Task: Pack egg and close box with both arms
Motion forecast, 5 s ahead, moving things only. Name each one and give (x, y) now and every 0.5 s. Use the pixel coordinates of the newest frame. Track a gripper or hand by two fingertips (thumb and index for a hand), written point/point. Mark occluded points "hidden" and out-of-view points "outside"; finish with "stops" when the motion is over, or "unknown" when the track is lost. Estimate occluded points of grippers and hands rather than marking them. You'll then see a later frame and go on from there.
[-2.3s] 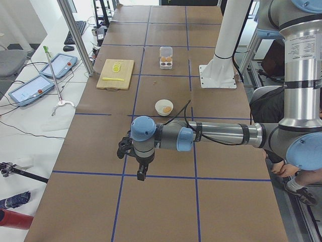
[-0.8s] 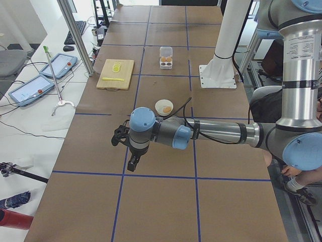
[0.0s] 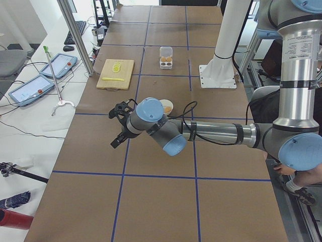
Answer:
human hand on the right: (279, 166)/(274, 169) (282, 166)/(276, 169) (285, 166)/(279, 169) stops
robot's left gripper: (117, 142)/(130, 130) (132, 127)/(140, 114) (149, 112)/(152, 100) (160, 107)/(160, 98) (160, 108)/(159, 101) (161, 109)/(160, 103) (164, 109)/(163, 103) (165, 110)/(164, 104) (166, 112)/(165, 105) stops

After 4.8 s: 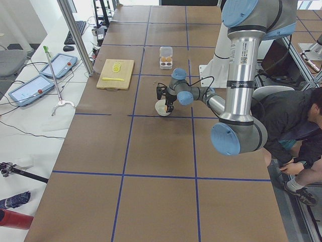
brown egg: (167, 109) (167, 109) (167, 109) (164, 106) (157, 101) (155, 82) (157, 66) (162, 61) (166, 58) stops
human hand on the left: (289, 163)/(282, 167) (289, 163)/(282, 167) (289, 163)/(282, 167) (289, 163)/(282, 167) (289, 162)/(281, 166) (288, 162)/(280, 166) (285, 161)/(278, 165) (280, 158)/(275, 163) (276, 155)/(272, 161) stops
human hand on the right: (285, 165)/(279, 169) (285, 165)/(279, 169) (285, 165)/(279, 169) (285, 165)/(279, 169) (285, 165)/(279, 169) (284, 165)/(278, 169) (283, 163)/(277, 167) (281, 157)/(276, 163) (280, 153)/(276, 160) (279, 154)/(273, 161) (277, 155)/(271, 161)
robot's left gripper: (168, 112)/(167, 105) (168, 113)/(167, 105) (168, 112)/(167, 105) (167, 111)/(166, 104) (157, 108)/(157, 101) (152, 88)/(152, 81) (157, 67)/(156, 59) (163, 59)/(162, 51) (168, 58)/(167, 50) (168, 60)/(167, 52) (168, 62)/(168, 54)

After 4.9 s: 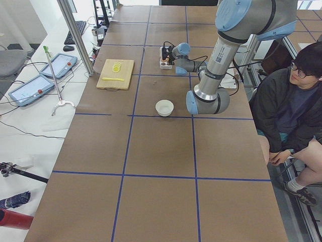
human hand on the left: (275, 156)/(271, 162) (276, 155)/(271, 161) (276, 154)/(272, 161) (276, 154)/(272, 161) (276, 154)/(272, 161) (276, 155)/(272, 161) (281, 157)/(276, 164) (286, 159)/(280, 167) (289, 160)/(283, 168) stops
human hand on the right: (277, 155)/(271, 161) (278, 154)/(271, 160) (278, 153)/(271, 160) (278, 153)/(271, 160) (278, 153)/(271, 160) (278, 154)/(272, 161) (281, 154)/(277, 161) (284, 154)/(282, 162) (286, 154)/(285, 162) stops
robot's left gripper: (168, 62)/(168, 54) (168, 62)/(168, 54) (168, 61)/(168, 54) (168, 61)/(168, 54) (167, 61)/(167, 54) (167, 62)/(167, 54) (167, 62)/(167, 53) (167, 60)/(167, 51) (165, 60)/(166, 49) (164, 61)/(165, 50) (162, 65)/(163, 54)

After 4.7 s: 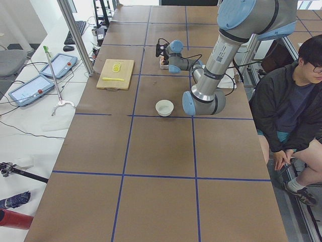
human hand on the right: (286, 154)/(287, 162) (287, 154)/(284, 163) (287, 154)/(282, 163) outside outside outside outside outside outside (277, 164)/(274, 168) (275, 163)/(272, 166)
robot's left gripper: (164, 61)/(164, 50) (160, 67)/(162, 56) (148, 76)/(152, 66) (125, 99)/(134, 91) (115, 144)/(125, 132) (123, 169)/(129, 153) (125, 170)/(130, 153) (125, 169)/(131, 153) (126, 171)/(131, 154) (132, 172)/(136, 154) (134, 173)/(141, 156)
robot's right gripper: outside outside outside outside (162, 8)/(163, 5) (165, 25)/(166, 21) (167, 45)/(167, 40) (164, 53)/(165, 48) (157, 39)/(158, 34) (152, 23)/(151, 18) (152, 6)/(150, 1)

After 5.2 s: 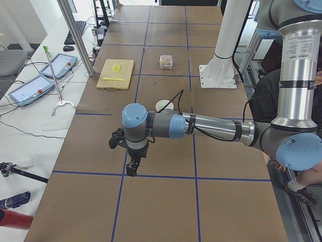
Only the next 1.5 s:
robot's right gripper: (156, 3)/outside (163, 4)/outside stops

